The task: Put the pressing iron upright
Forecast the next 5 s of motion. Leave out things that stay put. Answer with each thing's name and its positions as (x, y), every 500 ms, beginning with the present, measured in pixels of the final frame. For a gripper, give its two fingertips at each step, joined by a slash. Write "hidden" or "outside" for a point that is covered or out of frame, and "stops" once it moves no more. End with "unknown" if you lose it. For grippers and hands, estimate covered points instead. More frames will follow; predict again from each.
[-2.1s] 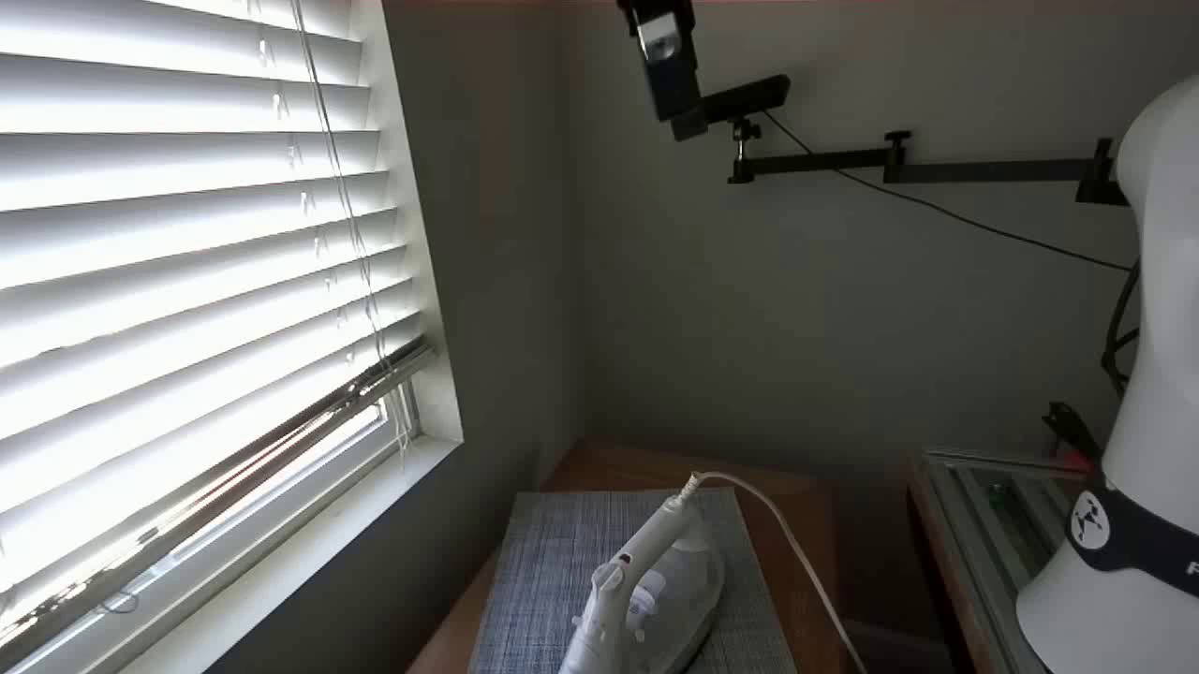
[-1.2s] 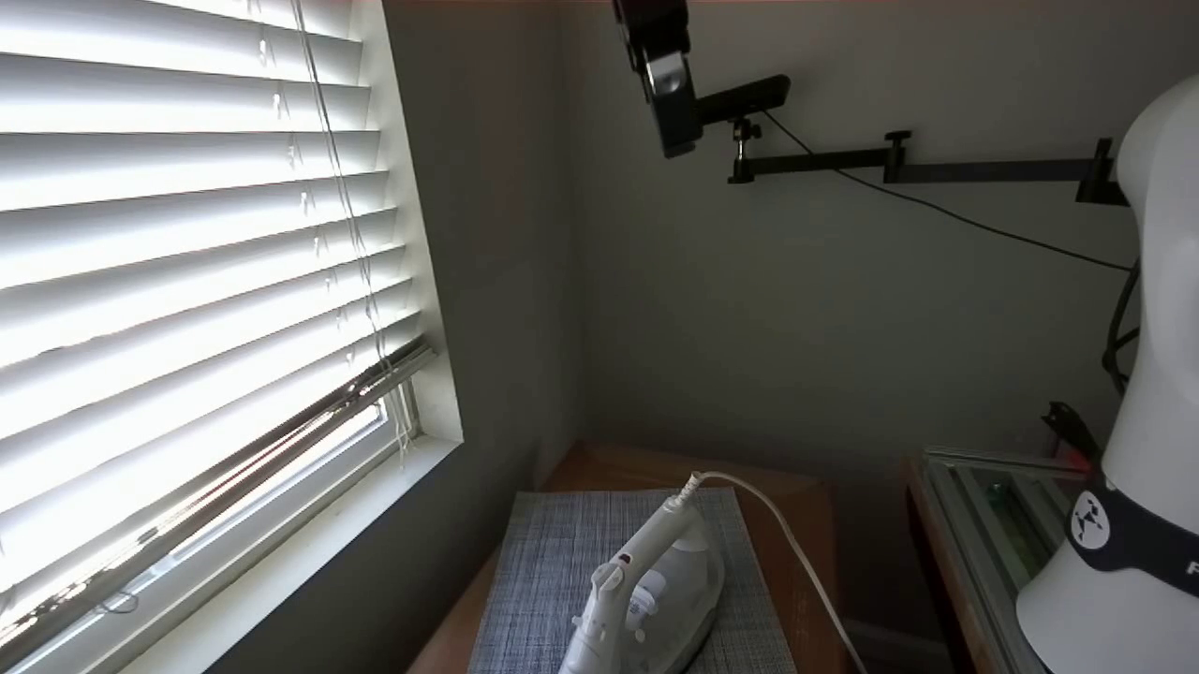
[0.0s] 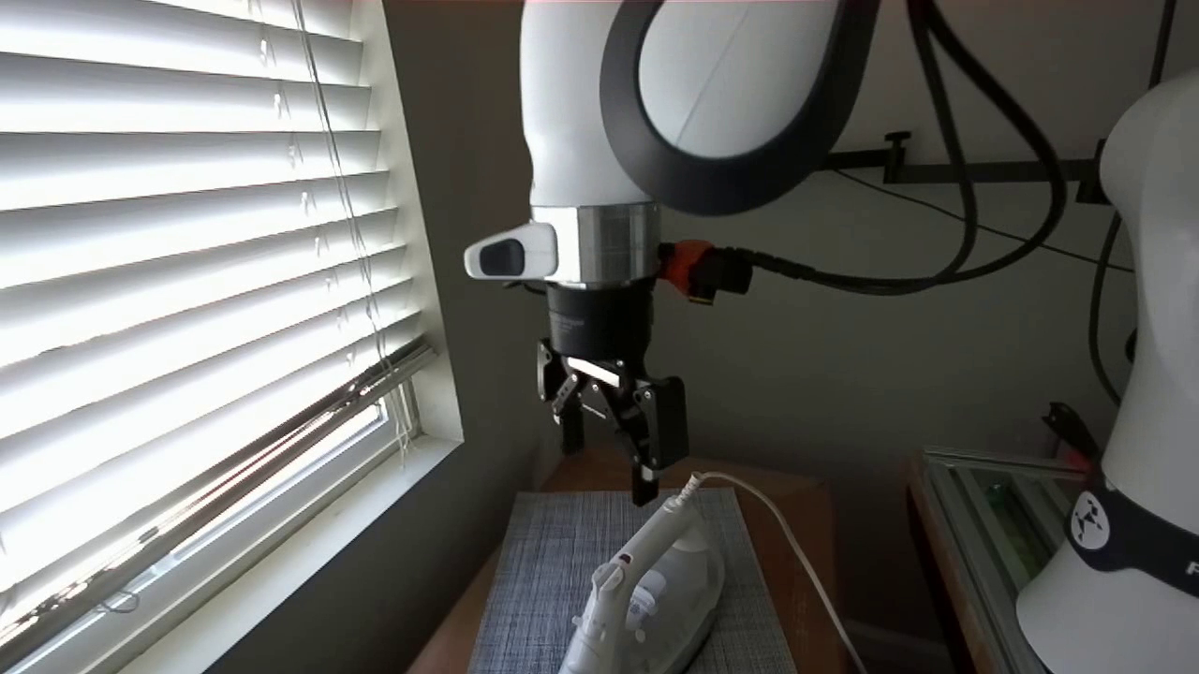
gripper: (577, 453)/(643, 498) (586, 471)/(653, 512) (616, 488)/(692, 516) (628, 519)/(709, 540) (608, 543)/(686, 572) (588, 565)/(657, 600) (607, 590)/(639, 606) (609, 603)/(624, 611) (584, 600)/(620, 620) (586, 600)/(617, 617) (584, 593)/(628, 617)

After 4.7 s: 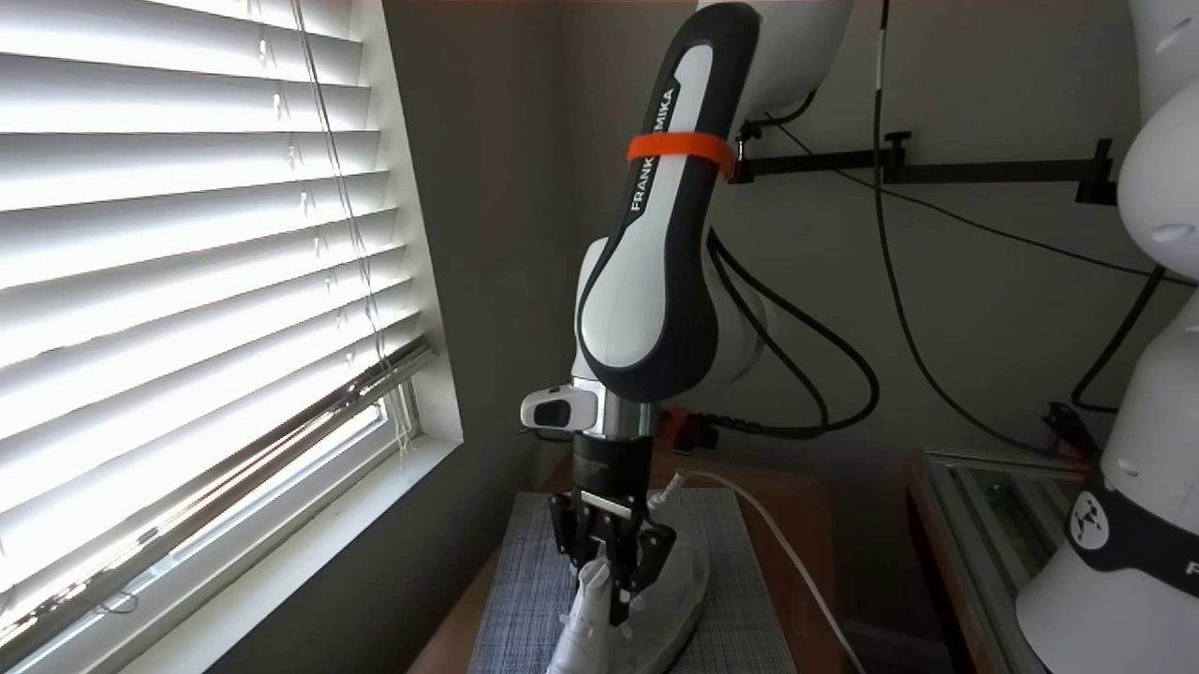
white pressing iron: (631, 599) (631, 599) (631, 598) (631, 596) (630, 595) (629, 595) (624, 596) (616, 596) (608, 597) (586, 588) (580, 598)
gripper: (587, 600)/(617, 617) (582, 589)/(633, 615) (594, 596)/(622, 610) (598, 588)/(627, 602) (582, 563)/(632, 587) (597, 574)/(631, 589) (608, 579)/(642, 593) (629, 594)/(634, 596) (610, 590)/(610, 590) (587, 577)/(587, 577) (587, 590)/(587, 590)

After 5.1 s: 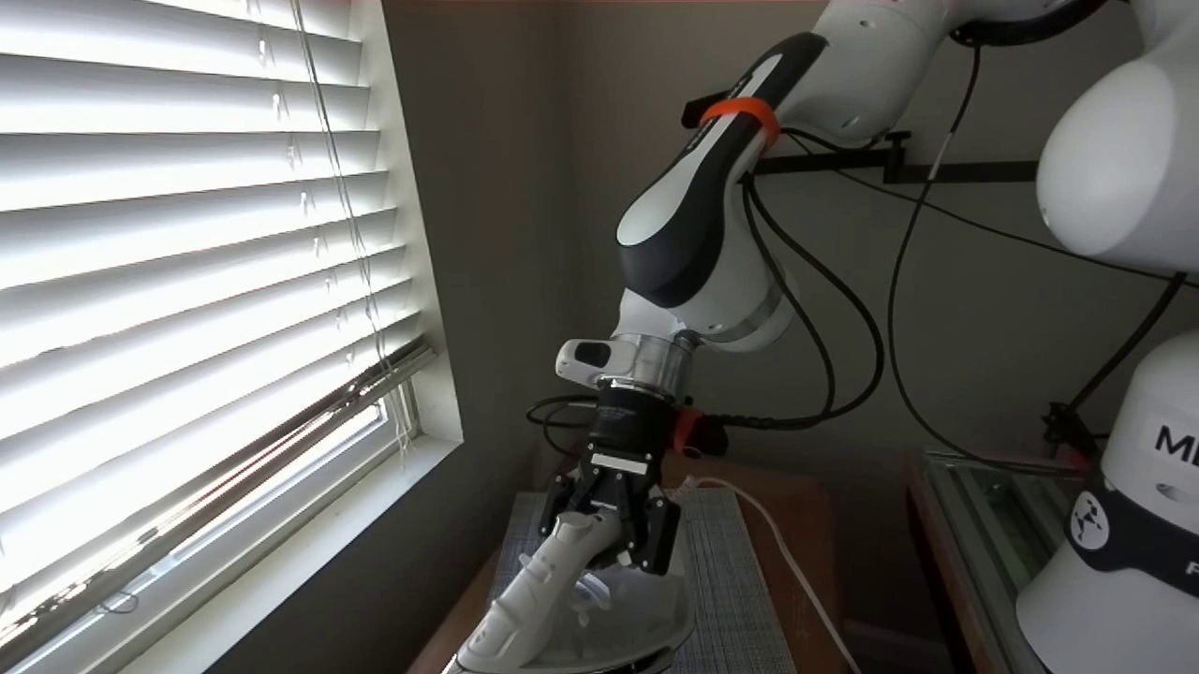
white pressing iron: (579, 599) (573, 613) (568, 627) (560, 639) (558, 646) (552, 644) (550, 639) (546, 626) (554, 611) (560, 603) (564, 602)
gripper: (587, 592)/(587, 592) (583, 608)/(583, 608) (574, 634)/(574, 634) (557, 646)/(557, 646) (551, 664)/(551, 664) (554, 657)/(554, 657) (560, 651)/(560, 651) (583, 624)/(583, 624) (595, 600)/(595, 600) (596, 601)/(596, 601) (609, 610)/(609, 610)

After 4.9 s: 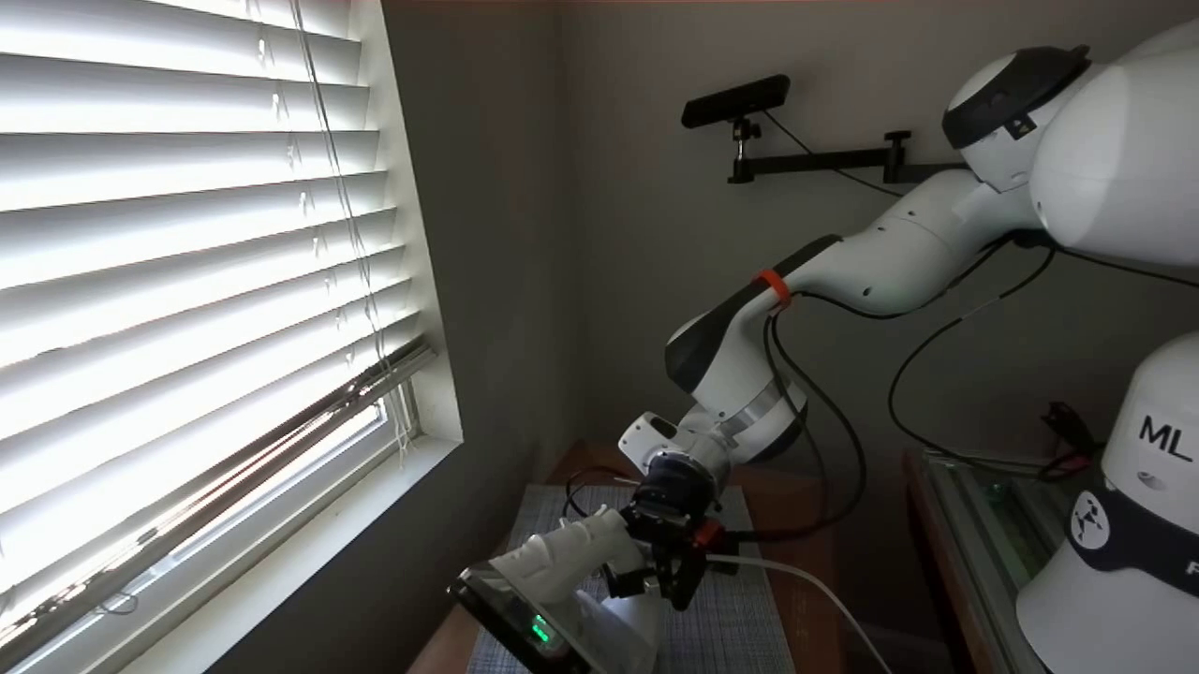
white pressing iron: (564, 603) (567, 600) (571, 598) (585, 585) (591, 579) (594, 575) (597, 572) (604, 563) stops
gripper: (606, 607)/(606, 607) (618, 618)/(618, 618) (622, 621)/(622, 621) (621, 615)/(621, 615) (622, 606)/(622, 606) (620, 604)/(620, 604) (623, 601)/(624, 602) (625, 596)/(658, 607) (612, 586)/(672, 611) (614, 556)/(675, 581) (625, 521)/(694, 542)

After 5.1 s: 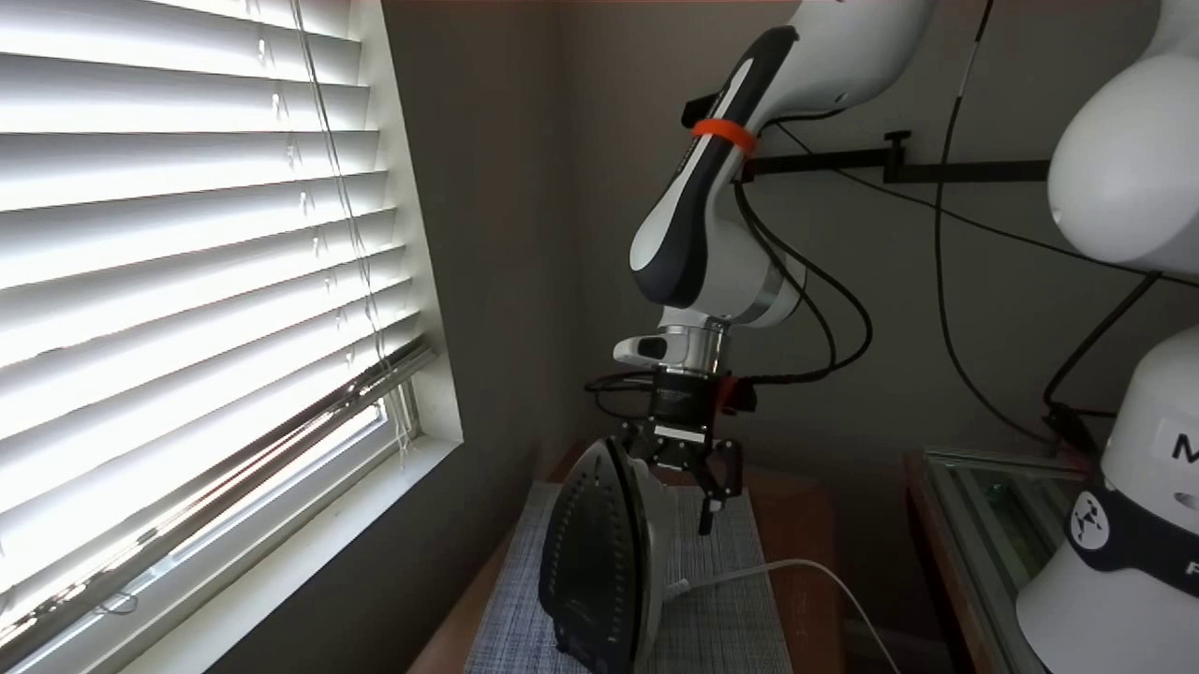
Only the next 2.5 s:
gripper: (631, 512)/(701, 532) (647, 471)/(718, 487) (634, 436)/(707, 449) (624, 359)/(690, 368) (630, 348)/(691, 350) (643, 357)/(692, 361)

